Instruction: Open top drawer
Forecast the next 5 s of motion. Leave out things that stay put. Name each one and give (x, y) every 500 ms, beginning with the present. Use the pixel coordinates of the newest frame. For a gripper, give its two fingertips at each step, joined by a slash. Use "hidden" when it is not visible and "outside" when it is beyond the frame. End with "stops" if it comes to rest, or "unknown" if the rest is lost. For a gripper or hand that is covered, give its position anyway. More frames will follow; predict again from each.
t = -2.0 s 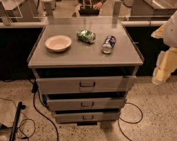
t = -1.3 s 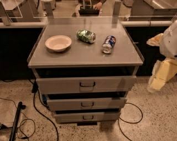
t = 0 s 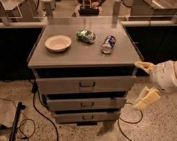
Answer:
gray drawer with black handle: (86, 84) (86, 84) (86, 84) (86, 84) (86, 84) (86, 84) (86, 84) (86, 84) (86, 84) (86, 86) (86, 89)
robot gripper: (134, 64)/(134, 109) (125, 68)/(125, 110) (120, 71)/(119, 110) (117, 72)/(115, 109) (116, 70)/(113, 107) (112, 72)/(110, 105) (111, 73)/(109, 104) (110, 73)/(107, 102) (109, 74)/(106, 100) (108, 76)/(105, 91) (106, 83)/(105, 88)

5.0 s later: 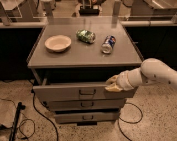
gray drawer with black handle: (86, 89) (86, 90) (86, 91) (86, 91) (86, 92) (86, 92) (86, 93) (85, 95) stops
robot gripper: (106, 83)/(105, 88) (106, 84)/(105, 89) (107, 86)/(106, 92) (107, 86)/(106, 92) (108, 85)/(107, 97) (111, 84)/(108, 103) (115, 86)/(112, 107) (114, 92)/(113, 101) (114, 96)/(113, 103) (114, 95)/(113, 102) (113, 94)/(113, 101)

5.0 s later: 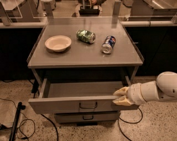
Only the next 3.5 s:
gray drawer with black handle: (85, 95) (85, 95) (85, 96) (85, 98) (85, 101) stops
robot gripper: (113, 94)/(113, 101) (114, 90)/(113, 106) (116, 94)/(115, 103) (116, 99)/(115, 106) (118, 105)/(116, 112) (117, 106)/(116, 112) (117, 106)/(116, 112) (118, 99)/(116, 118)

